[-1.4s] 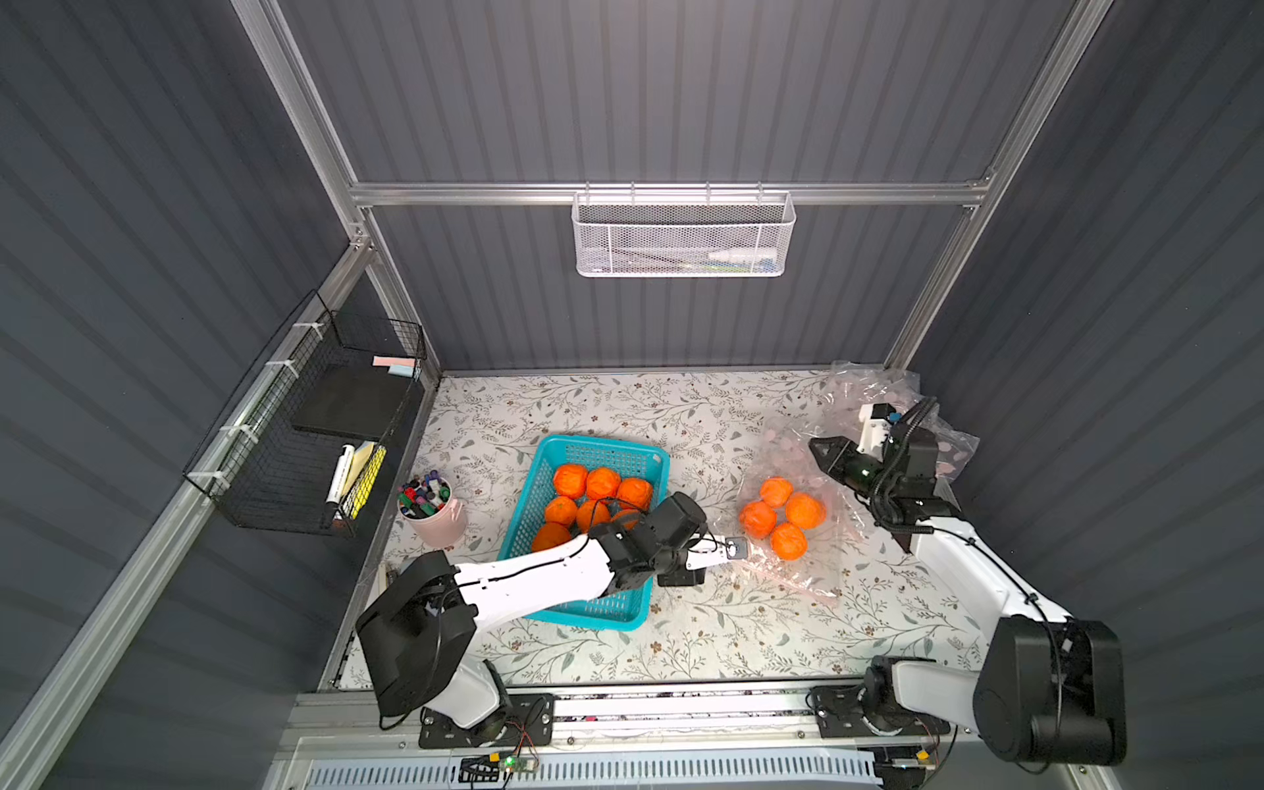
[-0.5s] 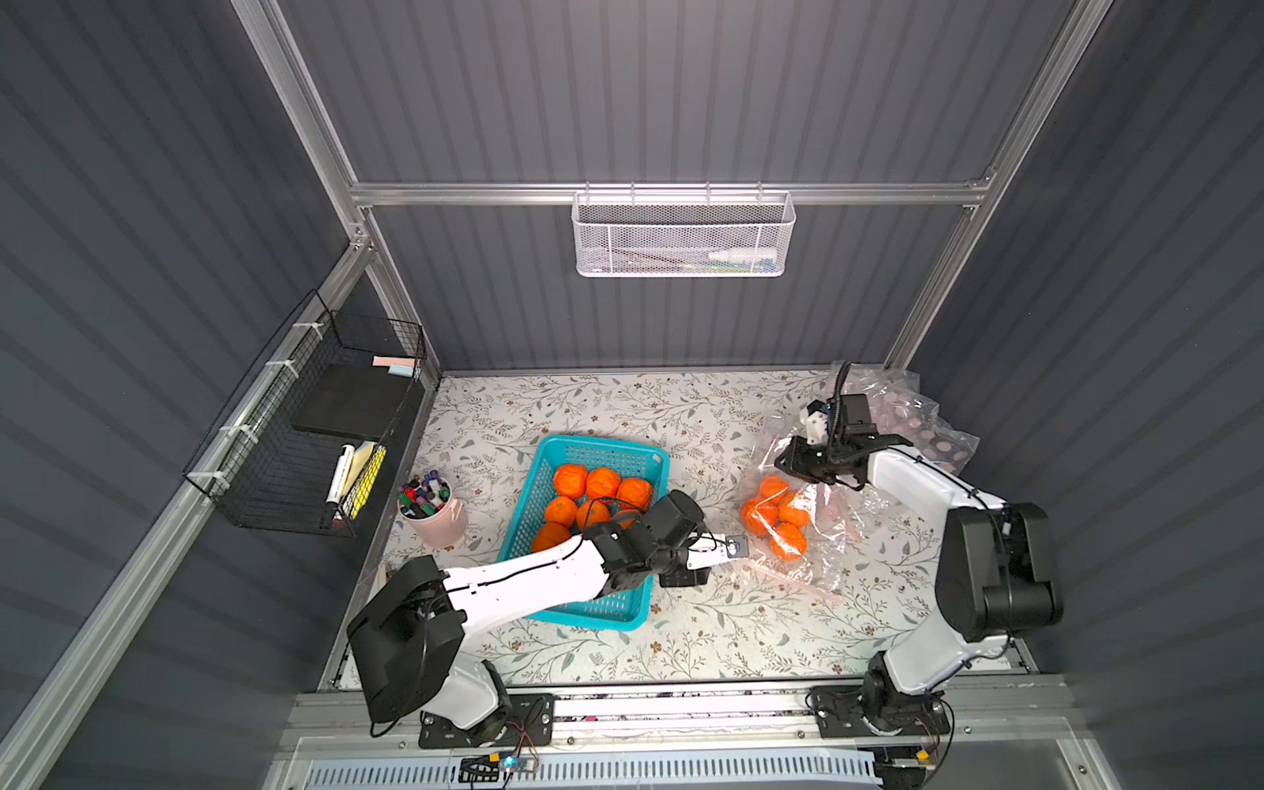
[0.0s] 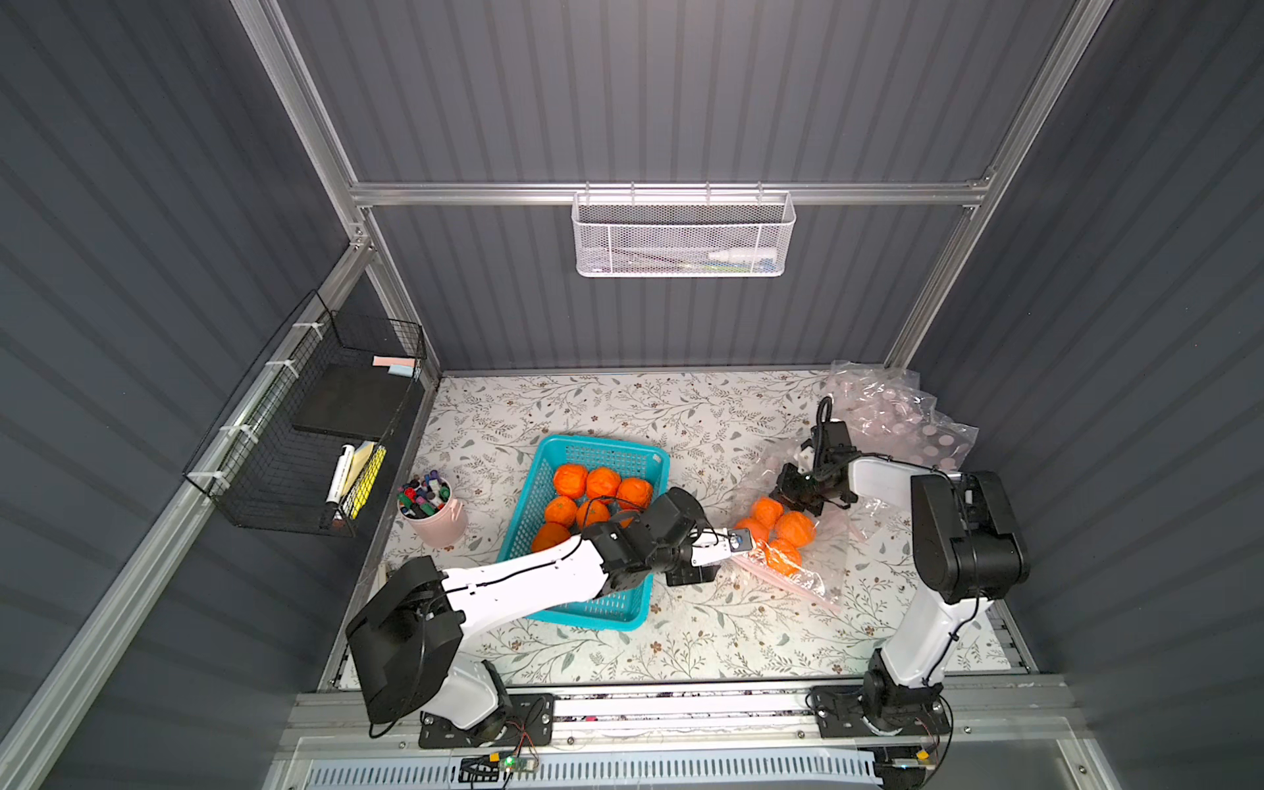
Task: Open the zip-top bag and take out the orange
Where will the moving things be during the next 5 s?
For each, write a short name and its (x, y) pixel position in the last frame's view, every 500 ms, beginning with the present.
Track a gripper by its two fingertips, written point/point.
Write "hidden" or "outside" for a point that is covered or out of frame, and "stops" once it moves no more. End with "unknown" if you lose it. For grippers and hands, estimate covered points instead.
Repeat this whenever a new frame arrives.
orange: (782, 557) (782, 559) (782, 560) (782, 561) (782, 561) (784, 563) (786, 565) (789, 562) (780, 566) (731, 531) (642, 535)
robot's left gripper: (713, 535)/(719, 568) (746, 586)/(753, 615) (751, 586)/(757, 598) (762, 579)/(768, 590) (764, 576)/(770, 586) (761, 576)/(768, 587) (760, 560)/(779, 584) (771, 544)/(798, 579) (764, 559)/(781, 581) (715, 524)/(738, 543) (625, 537)/(651, 541)

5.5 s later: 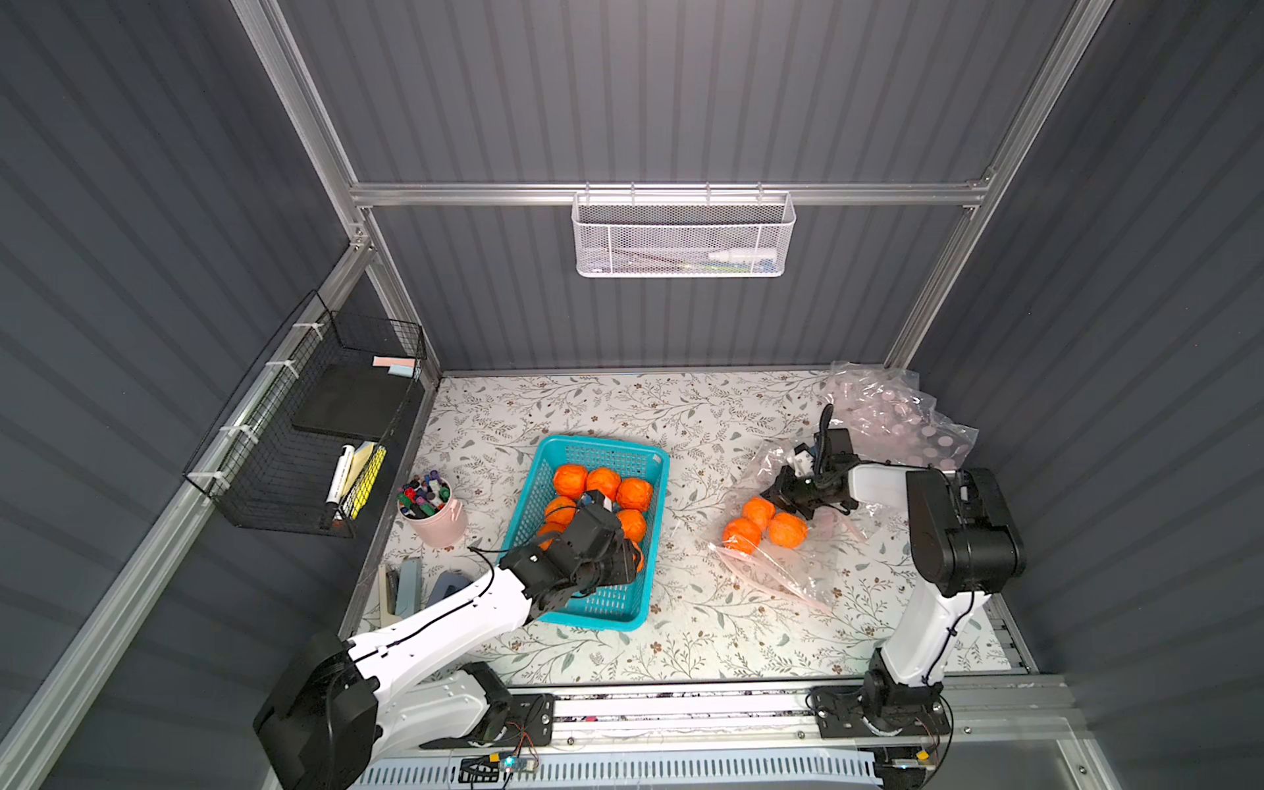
robot's left gripper: (614, 562)/(638, 557) (610, 559)/(640, 551) (608, 556)/(645, 549) (606, 540)/(643, 537) (761, 581)/(776, 593) (765, 587)/(775, 596) (752, 568)/(769, 580) (738, 554)/(765, 572) (741, 537)/(772, 555) (731, 513)/(767, 531) (717, 513)/(753, 530)

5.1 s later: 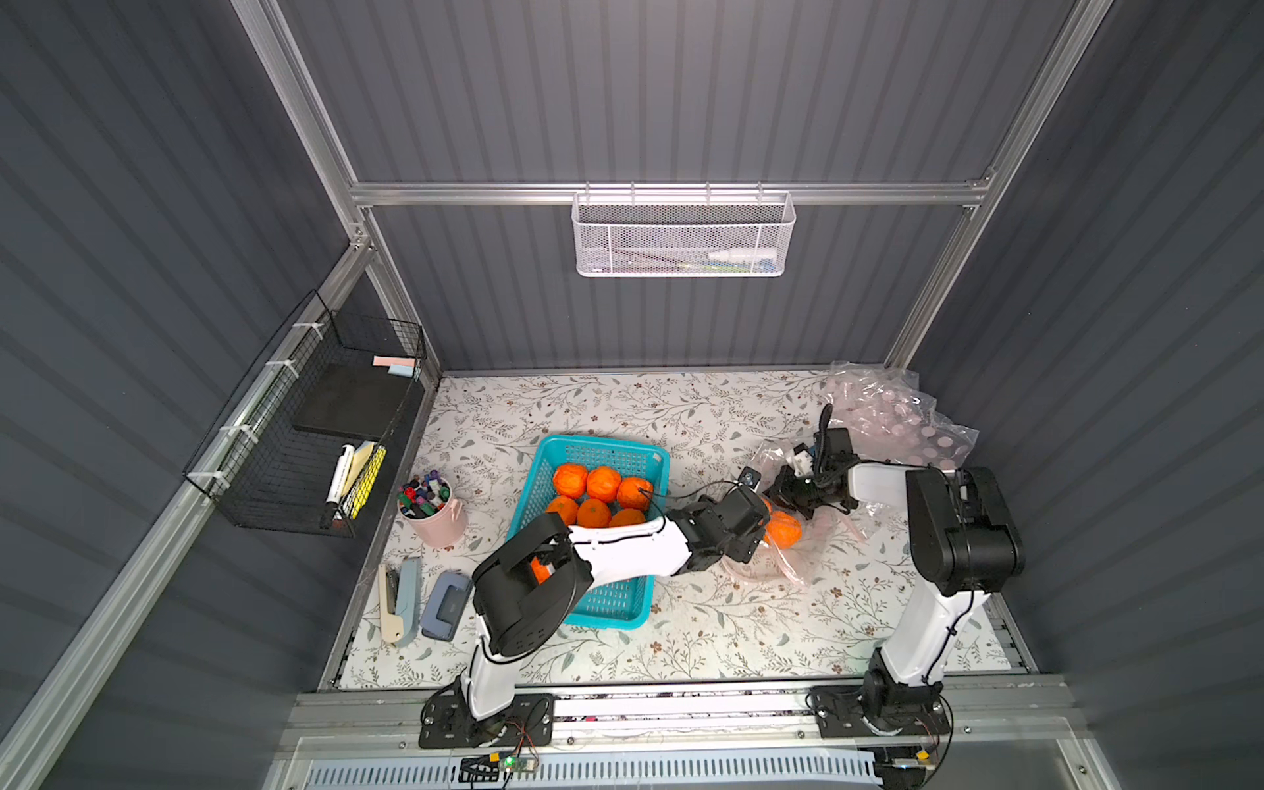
orange: hidden hidden hidden (731, 531) (727, 531) (727, 531) (728, 535) (747, 559) stops
orange: (782, 529) (784, 530) (786, 531) (781, 533) (778, 537) (778, 537) (775, 538) (780, 569) (782, 572) (777, 575) (773, 578)
orange: hidden (761, 514) (754, 510) (751, 513) (751, 515) (750, 515) (749, 516) (765, 532) (769, 535) stops
robot's left gripper: (717, 512)/(753, 530) (761, 548)/(769, 554) (760, 576)/(761, 576) (743, 586)/(747, 589) (733, 589)/(738, 593) (733, 588)/(739, 593) (726, 581)/(744, 595) (715, 578)/(742, 598) (713, 576)/(741, 597) (704, 576)/(734, 598) (698, 561)/(732, 588)
robot's right gripper: (758, 500)/(758, 500) (758, 500)/(758, 500) (758, 500)/(758, 500) (762, 482)/(772, 489) (741, 460)/(768, 469) (747, 488)/(765, 491) (754, 480)/(754, 480) (758, 468)/(758, 468) (757, 471)/(778, 476) (742, 521)/(742, 521) (729, 539)/(729, 539)

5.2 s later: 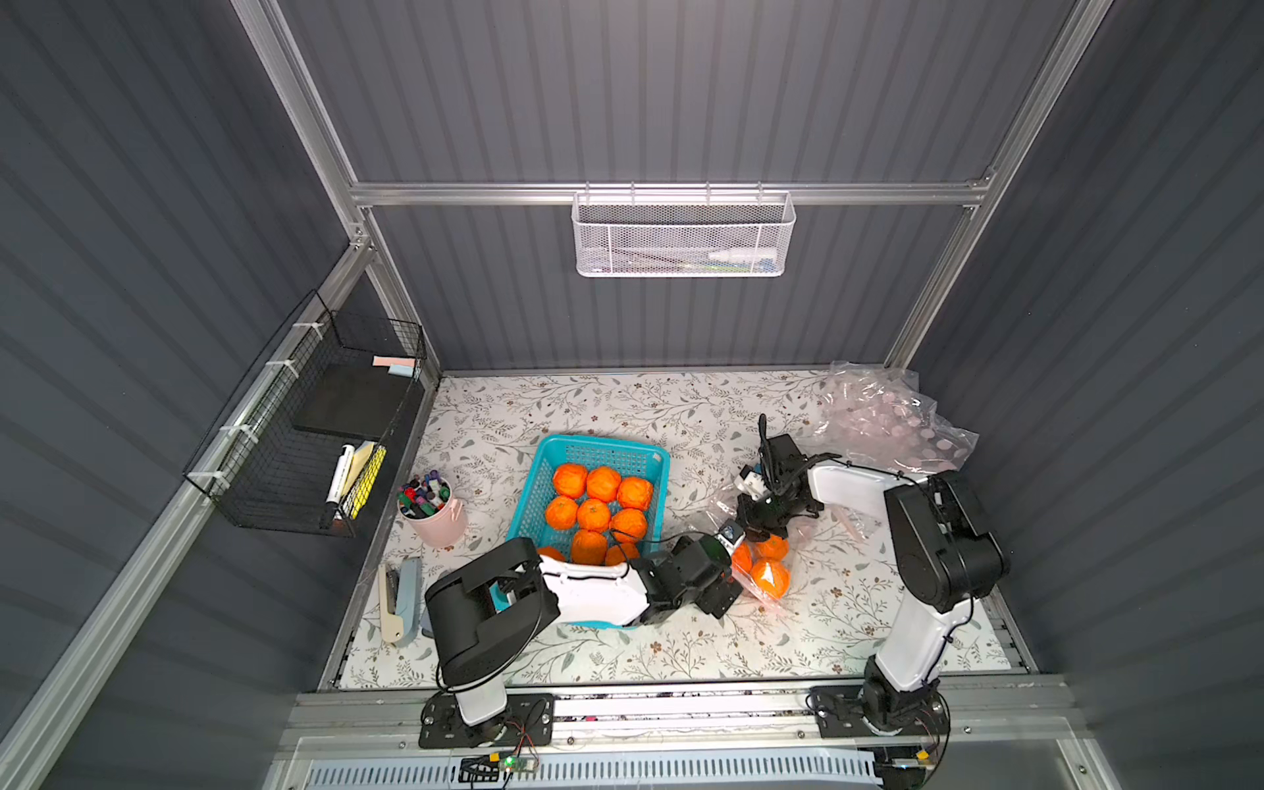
orange: (743, 559) (744, 561) (738, 574) (679, 557) (598, 572) (555, 589) (540, 580) (541, 577) (541, 569) hidden hidden
robot's left gripper: (700, 553)/(736, 583) (718, 549)/(749, 575) (715, 569)/(741, 592) (664, 547)/(694, 562) (566, 575)/(602, 576) (532, 591)/(569, 589) (523, 572)/(559, 570) (519, 565)/(569, 562) (634, 522)/(662, 529) (721, 593)/(732, 602) (727, 586)/(738, 595)

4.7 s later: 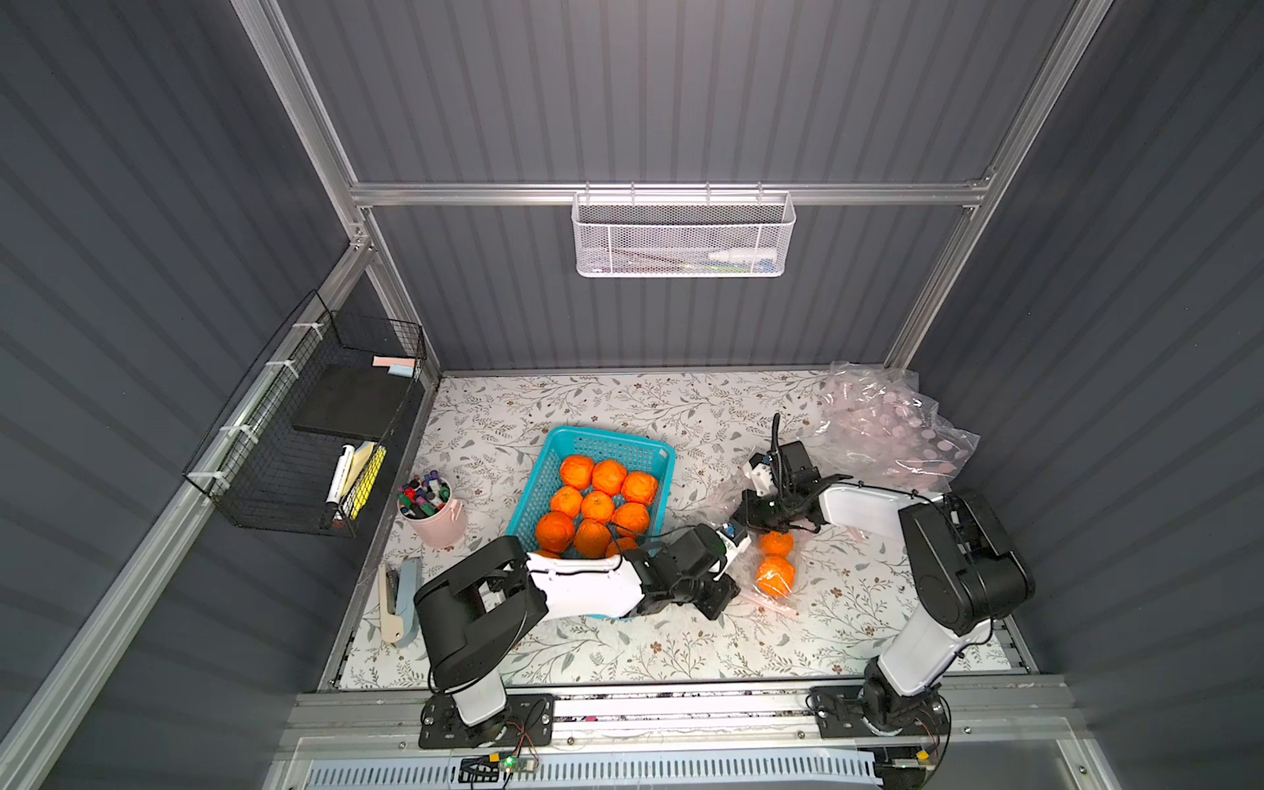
robot's left gripper: (727, 584)/(738, 593) (728, 586)/(739, 596) (730, 591)/(741, 600) (729, 587)/(742, 598) (722, 586)/(737, 598) (723, 586)/(736, 596) (727, 596)/(739, 608) (722, 595)/(737, 609) (723, 592)/(734, 601) (732, 600)/(739, 607) (736, 590)/(761, 615)
robot's right gripper: (731, 521)/(731, 521) (732, 521)/(732, 521) (732, 521)/(732, 521) (739, 509)/(749, 511) (784, 529)/(793, 531) (786, 549)/(792, 550) (789, 531)/(793, 532) (783, 548)/(785, 549) stops

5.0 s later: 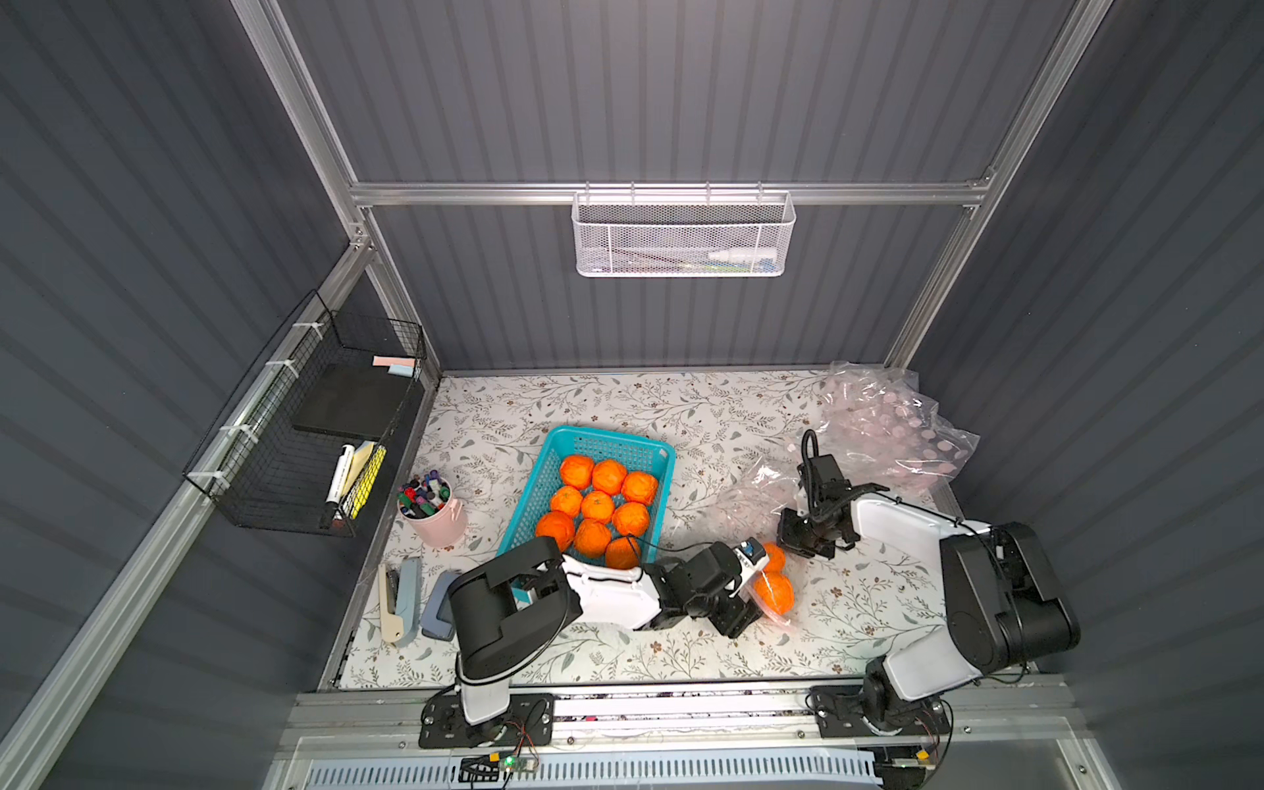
orange: (774, 592) (782, 587) (786, 585) (788, 585) (766, 591) (719, 572) (671, 553) hidden hidden hidden hidden
robot's left gripper: (736, 590)/(761, 615) (752, 580)/(780, 610) (765, 581)/(793, 610) (770, 585)/(789, 604) (746, 594)/(765, 614) (725, 584)/(745, 604) (656, 556)/(682, 569) (583, 569)/(612, 575) (566, 584)/(594, 590) (556, 587)/(595, 595) (585, 541)/(624, 547)

